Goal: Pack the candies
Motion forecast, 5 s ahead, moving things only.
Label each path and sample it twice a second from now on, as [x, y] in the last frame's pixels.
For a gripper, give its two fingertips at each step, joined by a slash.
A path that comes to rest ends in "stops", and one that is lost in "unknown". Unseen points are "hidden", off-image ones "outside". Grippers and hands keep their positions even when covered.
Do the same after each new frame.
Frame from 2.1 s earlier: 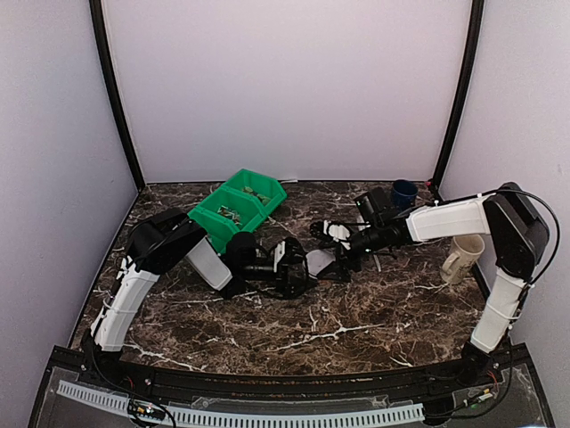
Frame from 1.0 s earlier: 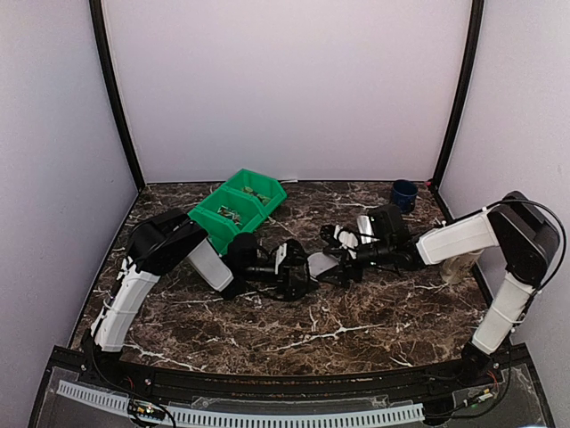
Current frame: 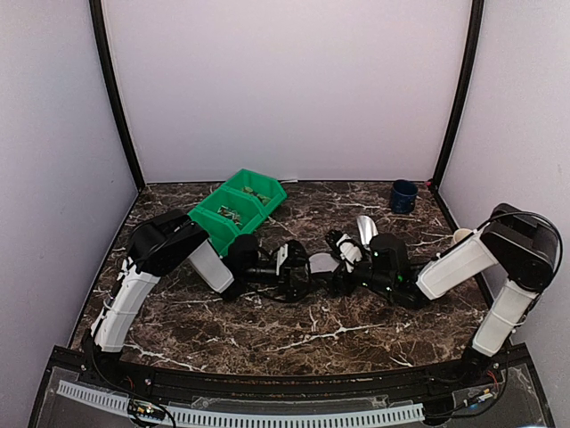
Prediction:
robot's right gripper: [312, 276]/[331, 255] [311, 279]/[337, 257] [318, 258]/[345, 234] [330, 273]/[358, 251] [333, 243]/[364, 224] [327, 255]/[358, 238] [315, 239]/[346, 219] [309, 257]/[337, 237] [308, 257]/[332, 234] [315, 258]/[336, 234] [322, 276]/[327, 245]

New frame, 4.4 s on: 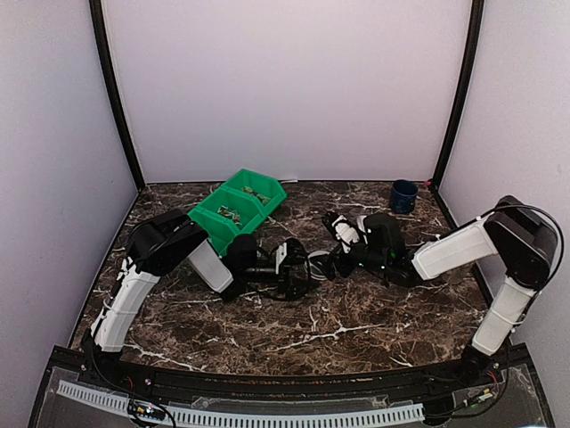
robot's right gripper: [311, 260]/[333, 237] [322, 270]/[328, 239] [320, 285]/[319, 256] [319, 283]/[320, 257] [323, 278]/[336, 254] [314, 274]/[330, 251] [313, 277]/[325, 251] [312, 279]/[321, 252] [318, 274]/[327, 248] stops

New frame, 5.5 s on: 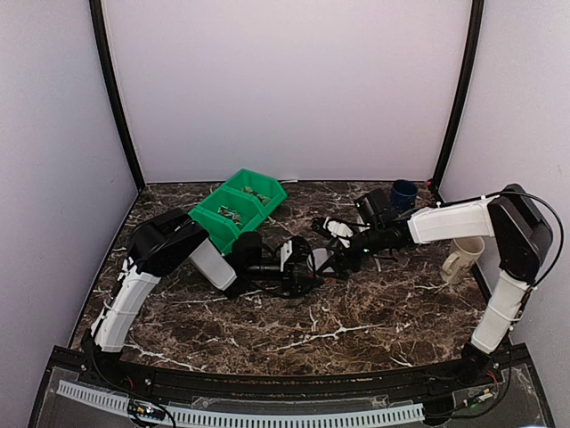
round white jar lid: [322, 259] [322, 259] [322, 258] [322, 258] [322, 258] [322, 256] [322, 254] [324, 252] [328, 250] stops
robot's right gripper: [319, 273]/[328, 250] [320, 272]/[327, 250] [319, 272]/[325, 248] [319, 272]/[325, 248] [319, 272]/[327, 249] [317, 268]/[330, 247] [312, 263]/[333, 245] [311, 262]/[336, 243] [325, 254]/[348, 234] [318, 269]/[338, 248] [316, 267]/[333, 248]

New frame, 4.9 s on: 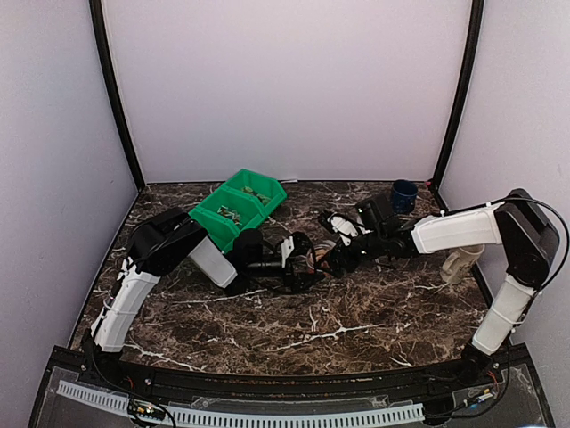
round white jar lid: [330, 251] [331, 249] [331, 250] [332, 252] [334, 255] [336, 257] [335, 264] [334, 269] stops
clear jar of candies: [322, 261] [321, 261] [321, 261] [319, 262] [315, 265] [312, 267] [307, 267] stops
robot's left gripper: [316, 255]/[321, 283] [316, 256]/[321, 283] [317, 256]/[322, 282] [318, 256]/[322, 283] [314, 256]/[318, 283] [304, 259]/[308, 287] [296, 259]/[301, 285] stops
robot's right gripper: [316, 267]/[333, 248] [313, 265]/[330, 246] [314, 266]/[331, 247] [323, 261]/[342, 242] [321, 262]/[338, 246] [322, 265]/[337, 249] [322, 268]/[336, 253] [330, 269]/[350, 248] [329, 275]/[349, 255] [325, 279]/[345, 259] [322, 281]/[342, 260]

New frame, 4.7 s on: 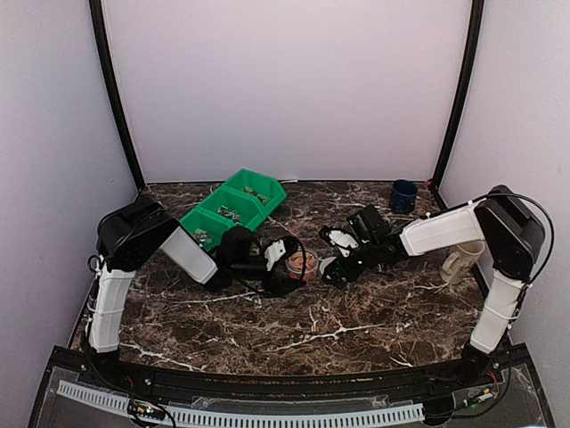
round white jar lid: [332, 269] [331, 269] [335, 260] [349, 242] [342, 236] [331, 242] [331, 244] [326, 254] [322, 260] stops
clear jar of candies: [303, 266] [303, 266] [305, 265] [318, 265] [321, 265] stops
robot's left gripper: [294, 258]/[302, 286] [293, 258]/[302, 286] [296, 259]/[303, 286] [314, 260]/[320, 287] [306, 256]/[315, 286] [307, 256]/[313, 285] [311, 262]/[316, 288] stops
robot's right gripper: [323, 279]/[344, 259] [322, 280]/[342, 261] [326, 272]/[346, 253] [343, 247]/[365, 228] [338, 247]/[358, 227] [324, 255]/[339, 233] [325, 258]/[340, 234] [321, 268]/[331, 244] [318, 276]/[328, 251] [316, 274]/[327, 249] [315, 272]/[330, 250]

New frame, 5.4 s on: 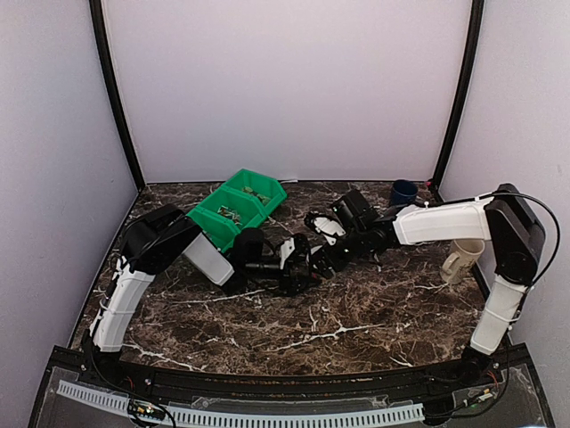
robot's right gripper: [311, 268]/[333, 248] [312, 265]/[337, 246] [313, 266]/[337, 246] [314, 266]/[339, 249] [315, 267]/[340, 250] [320, 274]/[343, 255] [332, 256]/[354, 238] [328, 251]/[343, 240] [326, 256]/[338, 249] [328, 257]/[338, 250] [332, 260]/[342, 253]

